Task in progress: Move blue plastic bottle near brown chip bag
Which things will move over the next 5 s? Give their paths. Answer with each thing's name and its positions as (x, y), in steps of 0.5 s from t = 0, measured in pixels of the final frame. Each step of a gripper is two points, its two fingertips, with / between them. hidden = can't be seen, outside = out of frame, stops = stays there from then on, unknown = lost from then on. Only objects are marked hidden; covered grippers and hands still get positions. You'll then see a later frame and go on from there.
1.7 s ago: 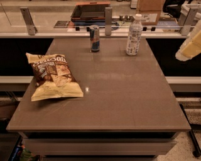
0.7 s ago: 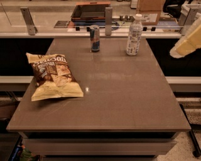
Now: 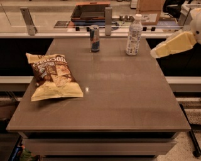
robot gripper with yellow fingers: (152, 54)/(192, 14) (148, 50)/(185, 16) (143, 45)/(179, 19) (140, 42)/(175, 20) (138, 41)/(170, 22) (134, 39)/(163, 25) (131, 40)/(157, 26) (130, 40)/(152, 26) (128, 39)/(147, 25) (128, 35)/(138, 26) (128, 34)/(133, 27)

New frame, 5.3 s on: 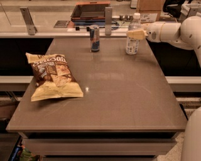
clear plastic bottle with white cap: (134, 35) (132, 34) (132, 32) (130, 31) (123, 33) (113, 37) (104, 42) (99, 48) (95, 54) (94, 60) (93, 60)
robot gripper with yellow fingers: (127, 34)/(132, 28) (126, 33)/(130, 27) (126, 31)/(130, 24) (123, 30)/(128, 23) (116, 32)/(121, 25) (105, 37)/(111, 30) (96, 42)/(101, 35) (89, 48)/(95, 40) (85, 55)/(91, 47) (83, 60)/(90, 51) (83, 60)/(89, 51)

